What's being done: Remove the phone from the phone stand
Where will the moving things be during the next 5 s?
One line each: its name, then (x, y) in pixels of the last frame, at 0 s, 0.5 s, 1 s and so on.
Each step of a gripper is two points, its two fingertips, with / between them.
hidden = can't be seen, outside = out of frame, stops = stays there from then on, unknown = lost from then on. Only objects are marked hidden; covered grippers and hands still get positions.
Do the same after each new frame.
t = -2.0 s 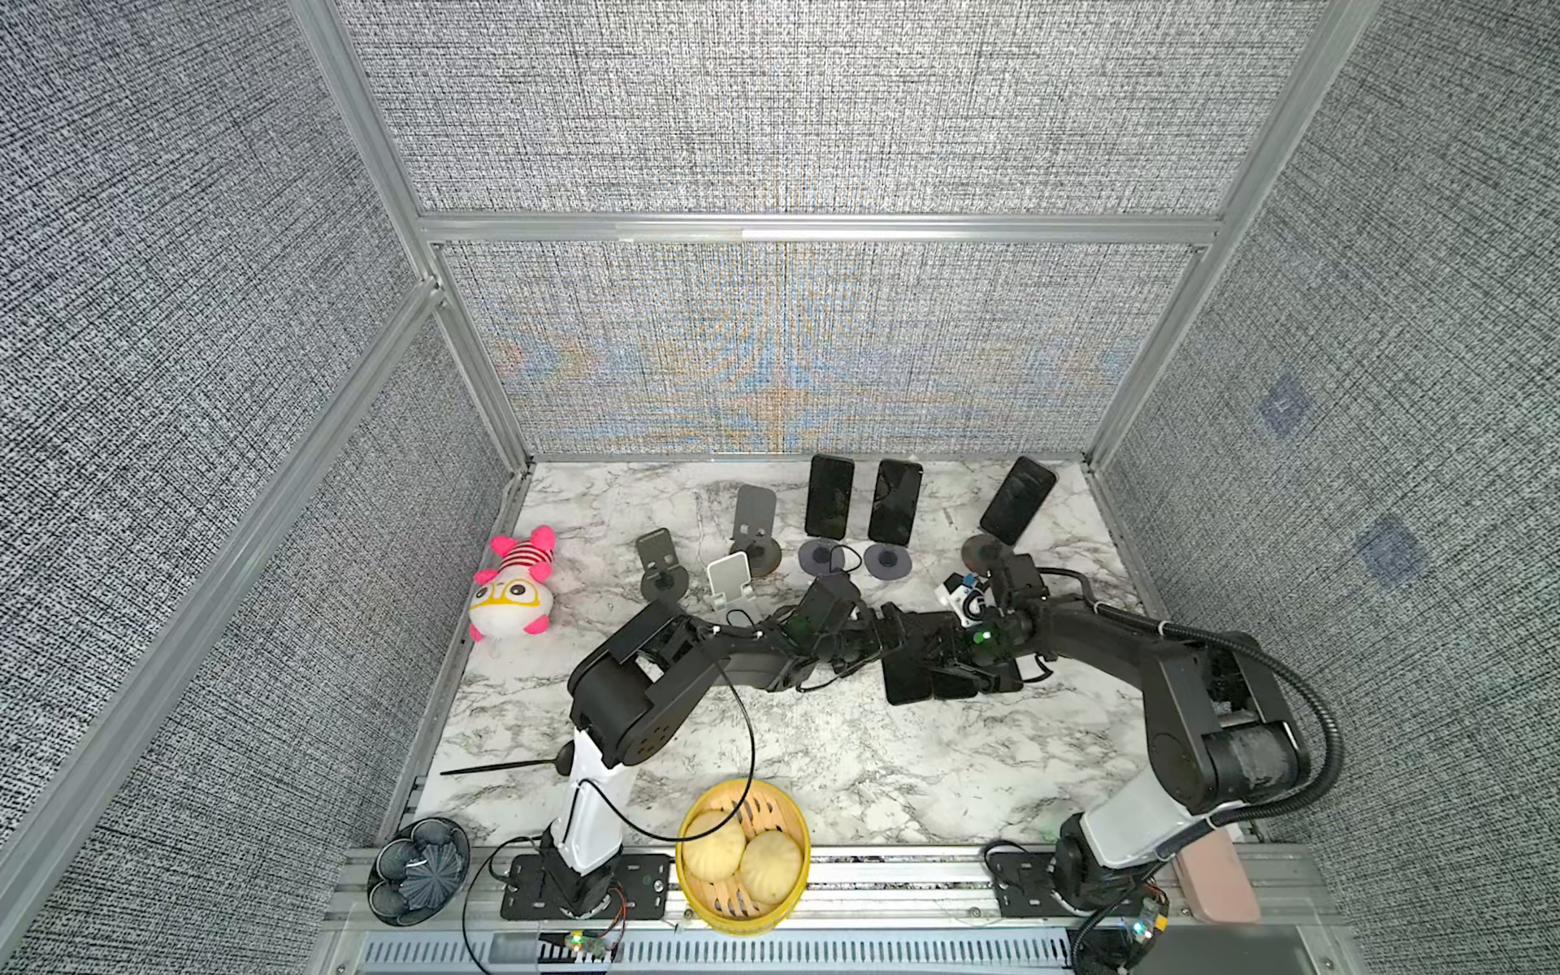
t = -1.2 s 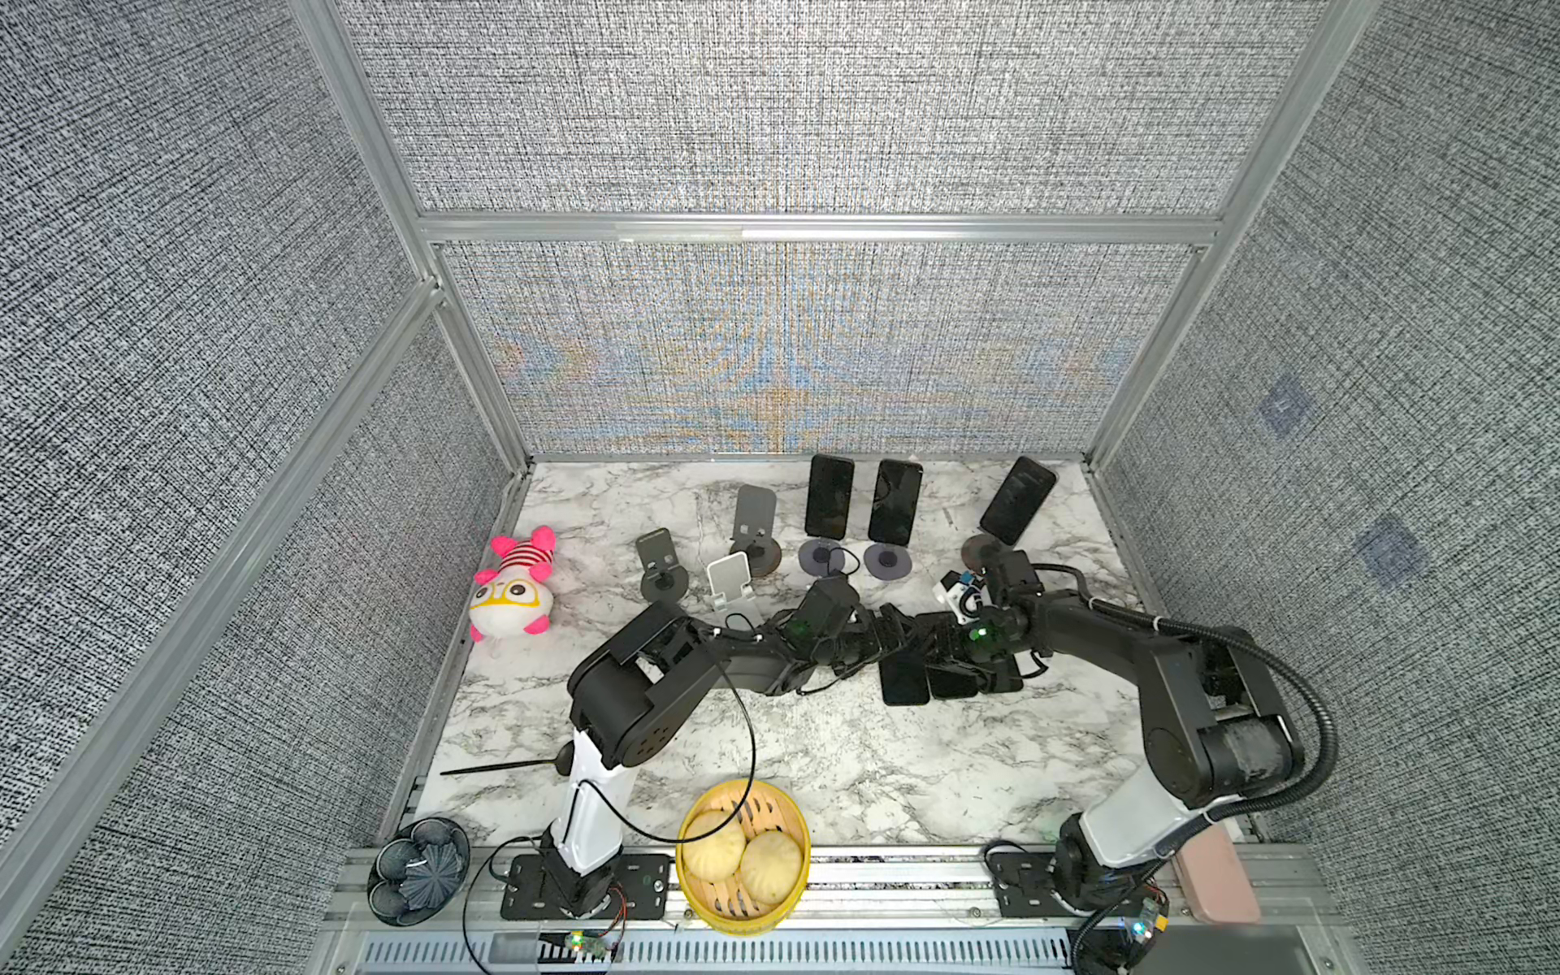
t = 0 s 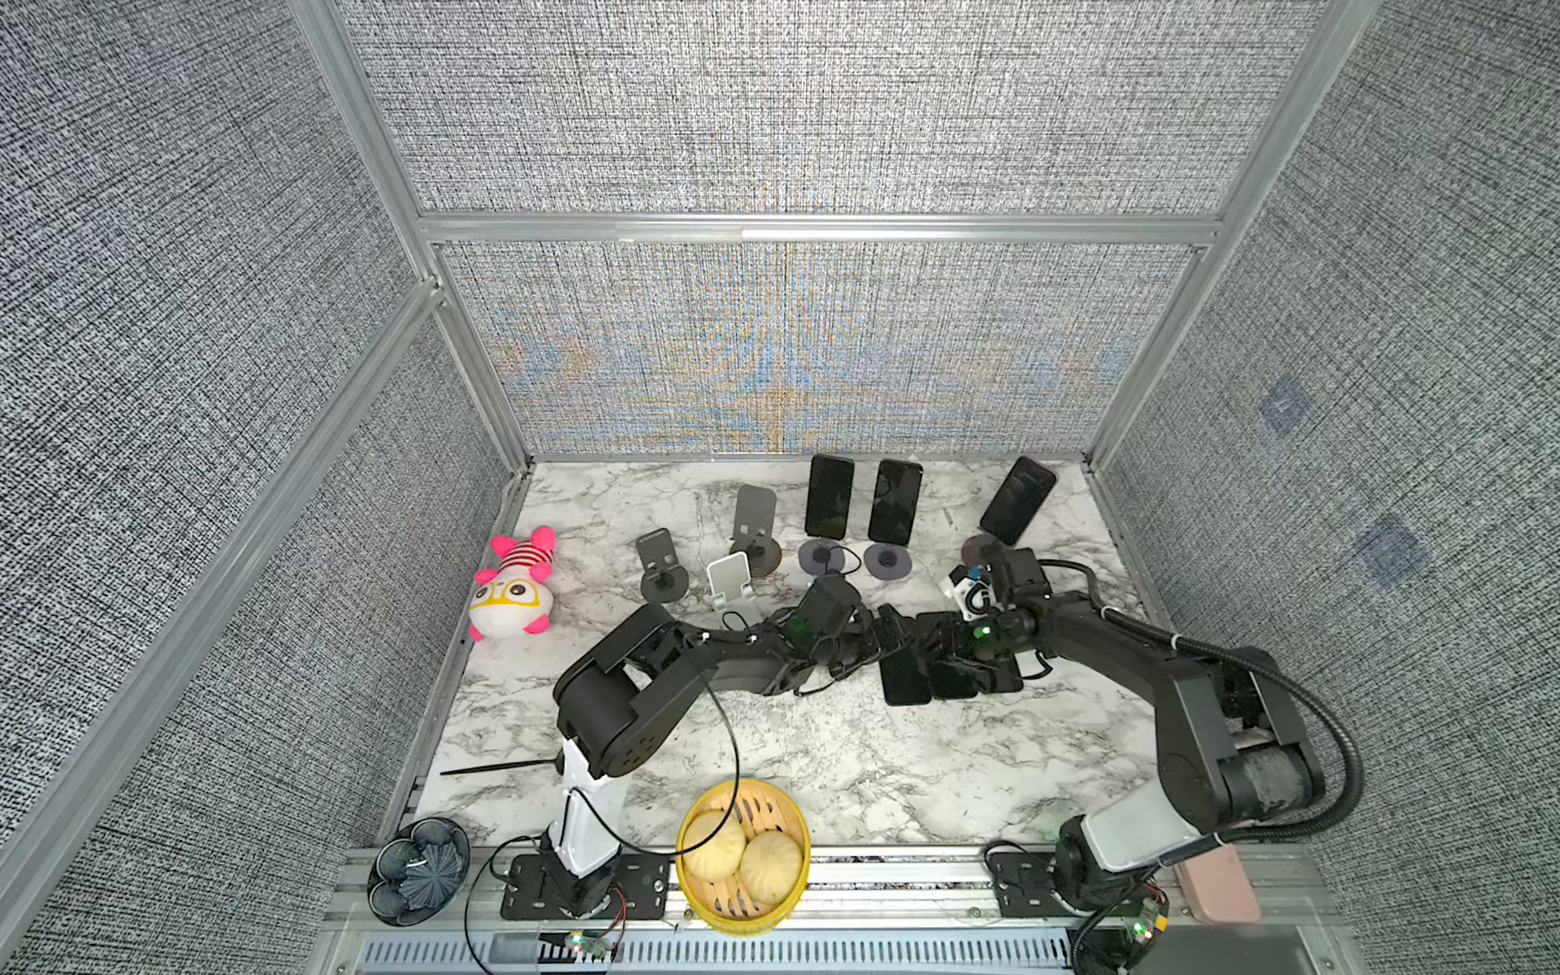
black smartphone: (1016, 500) (1016, 500) (1016, 500) (1016, 500) (1016, 500) (1016, 500) (1016, 499) (1019, 495) (1023, 487) (999, 514) (924, 607)
robot's left gripper: (872, 653)/(915, 630) (874, 598)/(928, 591) (795, 544)/(851, 543) (739, 553)/(795, 556) (742, 559)/(797, 563) (743, 562)/(798, 565) (745, 564)/(800, 565) (746, 564)/(800, 564) (744, 561)/(799, 562) (742, 551)/(797, 558) (841, 595)/(894, 625)
robot's right gripper: (918, 652)/(931, 655) (974, 598)/(996, 604) (1056, 534)/(1075, 544) (1053, 504)/(1064, 510) (1045, 500)/(1056, 504) (1038, 493)/(1045, 496) (1035, 491)/(1037, 492) (1038, 489)/(1039, 490) (1046, 479)/(1047, 479) (1020, 505)/(1022, 506) (942, 591)/(944, 592)

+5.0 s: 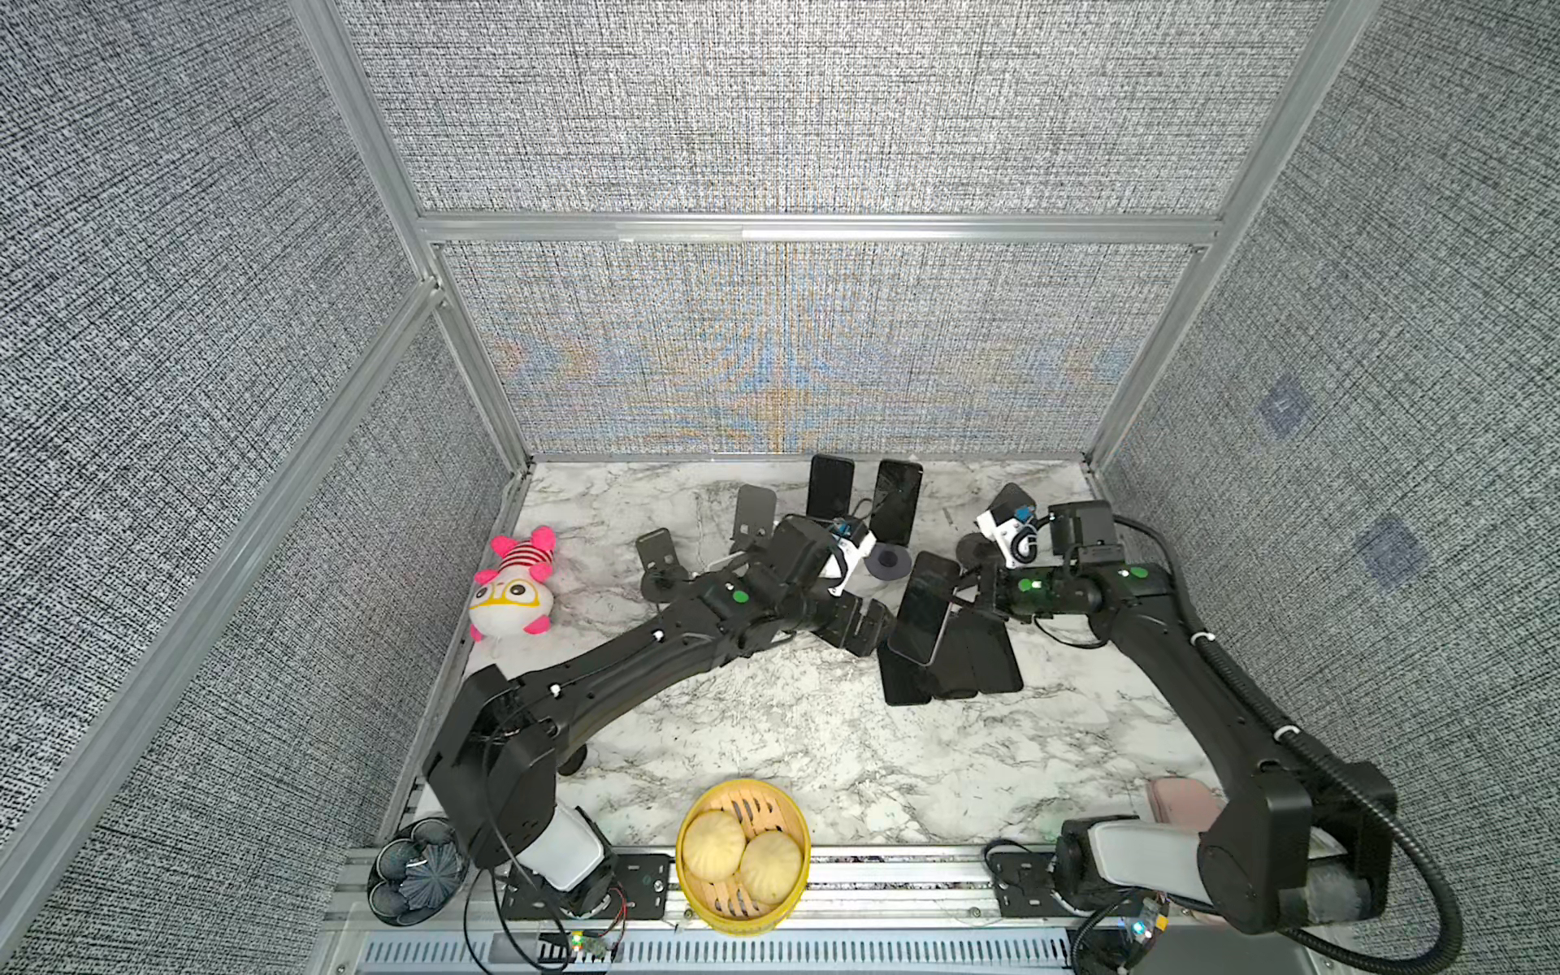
black smartphone: (924, 607) (903, 619) (899, 617) (895, 618) (870, 632) (851, 650) (846, 658) stops
robot's left gripper: (841, 595)/(894, 624) (872, 609)/(926, 640) (870, 612)/(918, 638) (869, 615)/(908, 633) (845, 640)/(889, 644) (829, 656)/(873, 654) (824, 666)/(868, 665) (825, 669)/(868, 669) (824, 673)/(866, 673) (823, 674)/(876, 673) (790, 678)/(824, 677)
robot's right gripper: (942, 591)/(944, 592) (911, 599)/(912, 600) (905, 597)/(907, 598) (900, 597)/(907, 600) (913, 591)/(935, 600) (959, 628)/(983, 640) stops

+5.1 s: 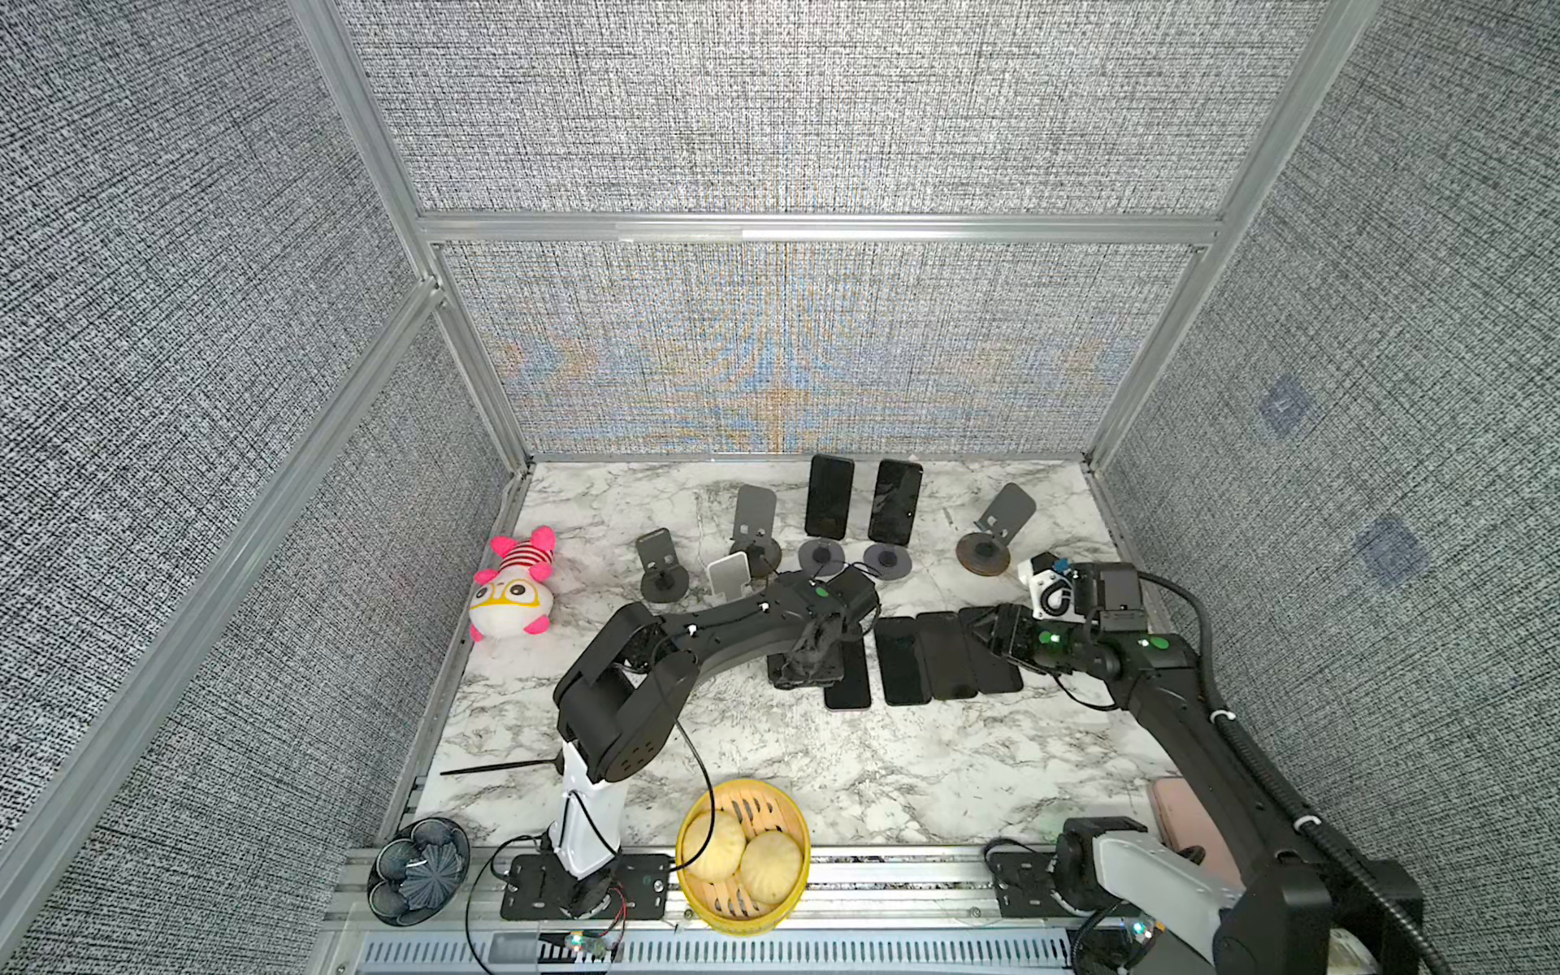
black smartphone: (895, 502) (895, 502) (895, 502) (895, 502) (895, 502) (895, 502) (895, 502) (895, 502) (893, 504) (897, 492) (886, 546)
robot's left gripper: (790, 680)/(813, 679) (806, 683)/(818, 682) (819, 678)/(831, 676) (815, 677)/(835, 675) (798, 652)/(840, 653) (784, 659)/(833, 664) (742, 645)/(787, 644) (739, 647)/(787, 645) (739, 647)/(787, 645) (739, 642)/(791, 640) (790, 598)/(849, 610)
robot's right gripper: (966, 628)/(989, 639) (969, 631)/(993, 641) (970, 634)/(994, 644) (970, 636)/(994, 646) (958, 607)/(981, 612) (944, 510)/(960, 511) (929, 481)/(939, 483) (912, 478)/(918, 479) (912, 480)/(913, 480) (920, 469)/(921, 469) (903, 527)/(904, 527)

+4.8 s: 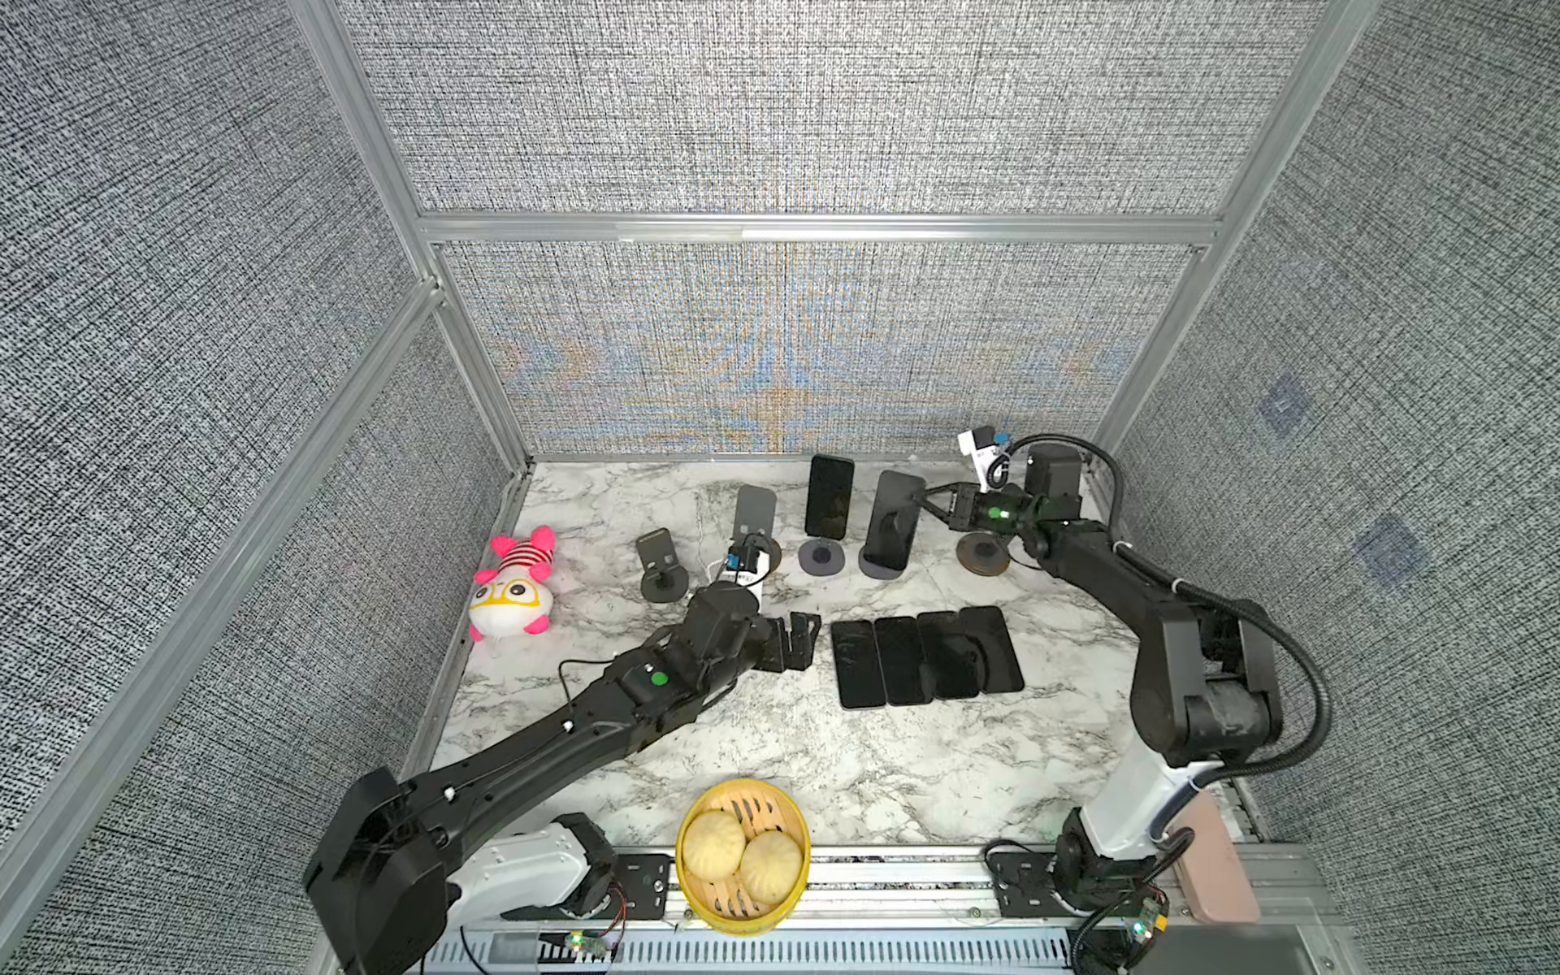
black smartphone: (892, 522) (877, 581) (873, 599) (871, 600) (863, 609) (852, 618) (832, 634) (805, 655) stops
robot's left gripper: (758, 614)/(818, 620) (826, 601)/(883, 617) (841, 607)/(897, 624) (845, 611)/(887, 622) (843, 609)/(893, 621) (846, 612)/(887, 621) (811, 641)/(854, 644) (778, 664)/(822, 660) stops
robot's right gripper: (915, 495)/(916, 495) (892, 561)/(893, 561) (887, 573)/(888, 573) (885, 574)/(886, 574) (880, 577)/(881, 577) (878, 578)/(882, 578) (886, 579)/(901, 580) (924, 597)/(940, 600) stops

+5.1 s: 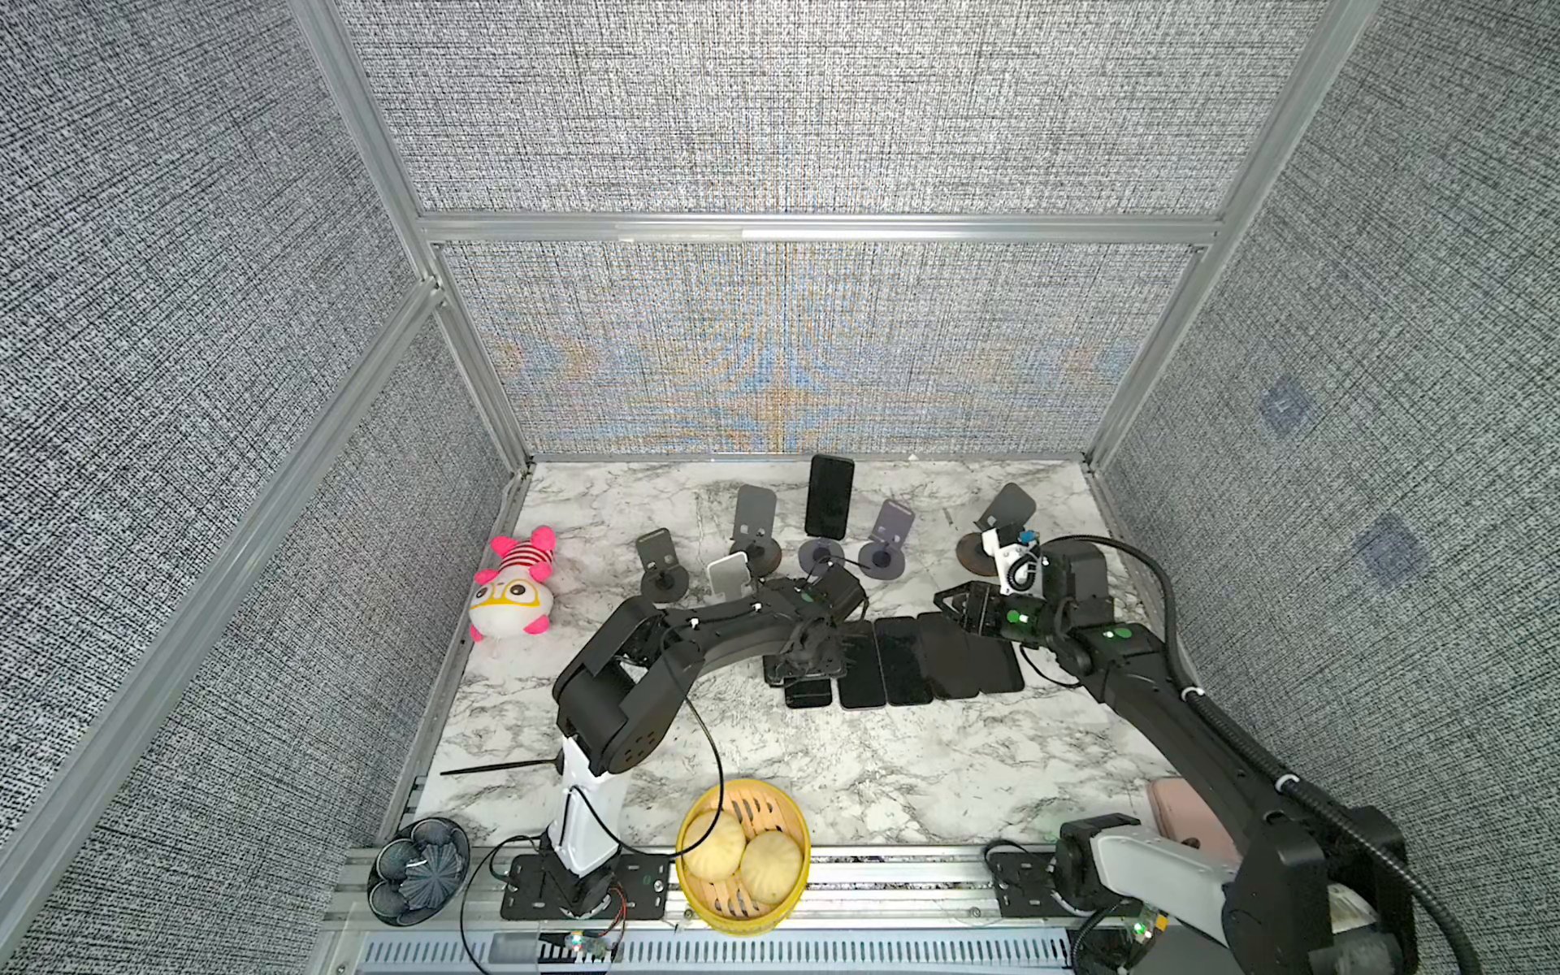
robot's left gripper: (784, 673)/(829, 668) (784, 673)/(834, 668) (791, 673)/(840, 670) (793, 675)/(843, 672) (795, 667)/(854, 665) (789, 635)/(852, 640) (736, 636)/(801, 642) (713, 658)/(775, 657) stops
robot's right gripper: (935, 597)/(951, 601) (936, 598)/(952, 601) (936, 598)/(952, 601) (936, 598)/(952, 602) (936, 598)/(952, 601) (940, 585)/(957, 586) (920, 555)/(944, 553) (860, 515)/(882, 511) (840, 482)/(856, 479) (839, 482)/(846, 481) (835, 485)/(842, 484)

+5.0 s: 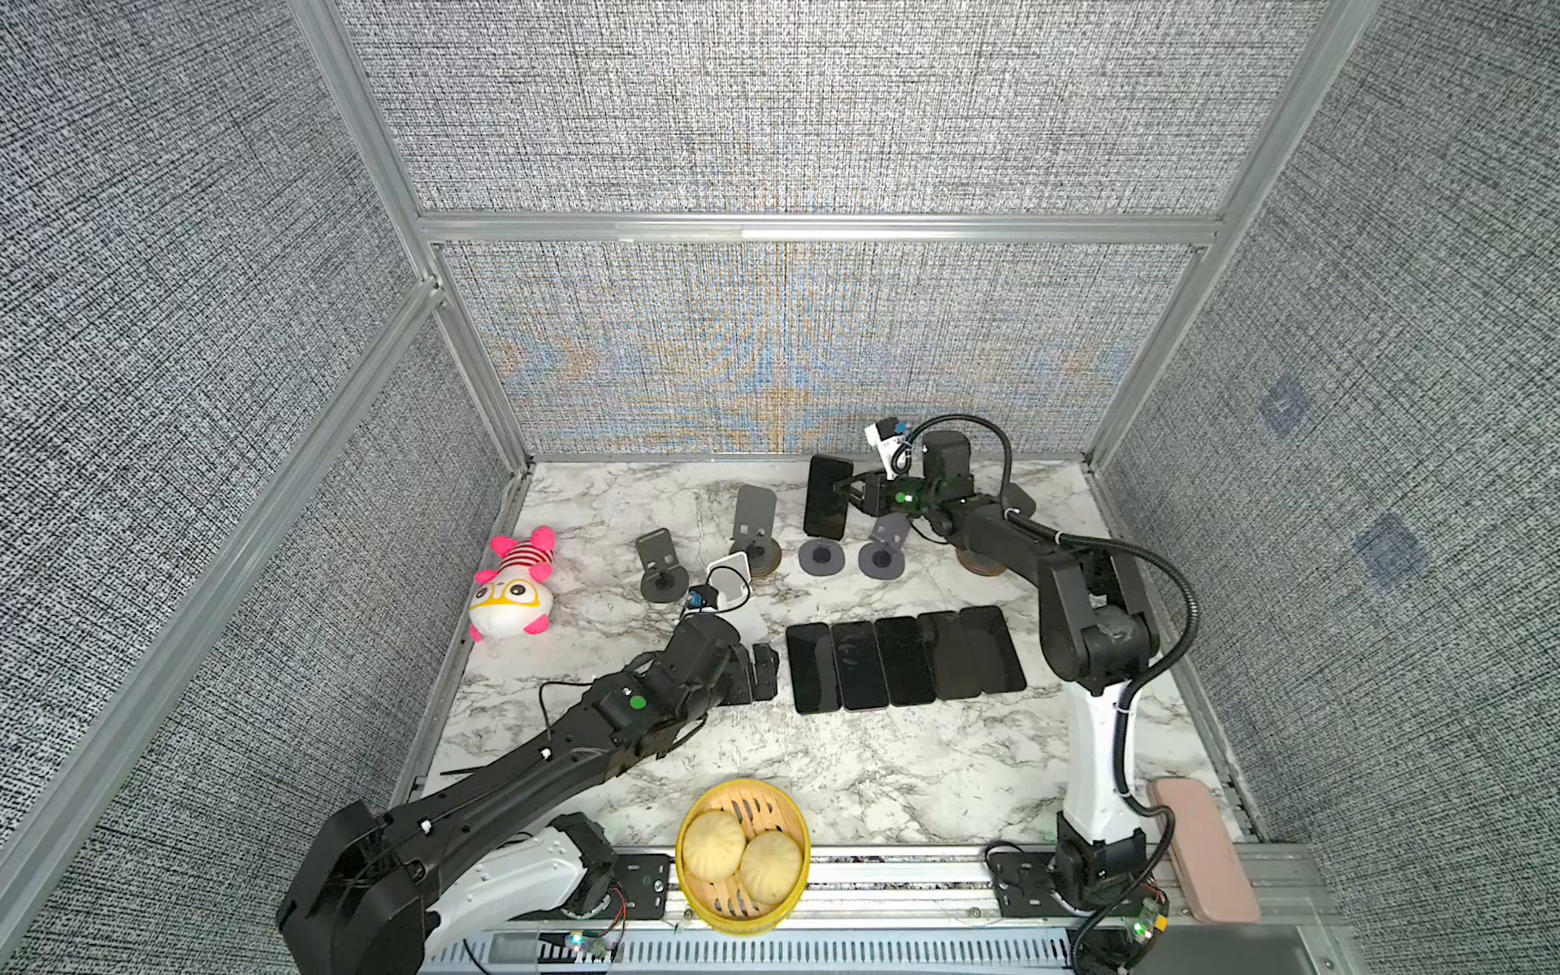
black smartphone: (829, 497) (827, 495) (833, 491) (829, 543) (820, 587) (817, 601) (808, 603) (798, 604) (747, 601) (688, 625) (673, 640)
robot's left gripper: (715, 663)/(776, 659) (715, 665)/(775, 661) (712, 659)/(774, 656) (730, 624)/(793, 633) (778, 605)/(837, 622) (788, 608)/(841, 620) (792, 612)/(832, 620) (775, 614)/(818, 620) (719, 615)/(764, 613) (659, 651)/(703, 640) (655, 659)/(697, 645)
robot's right gripper: (835, 485)/(842, 484) (837, 486)/(838, 485) (846, 479)/(847, 478) (842, 532)/(843, 532) (834, 569)/(835, 569) (824, 583)/(825, 583) (820, 589)/(821, 589) (814, 586)/(820, 584) (820, 591)/(834, 588) (754, 648)/(767, 641) (747, 656)/(762, 646)

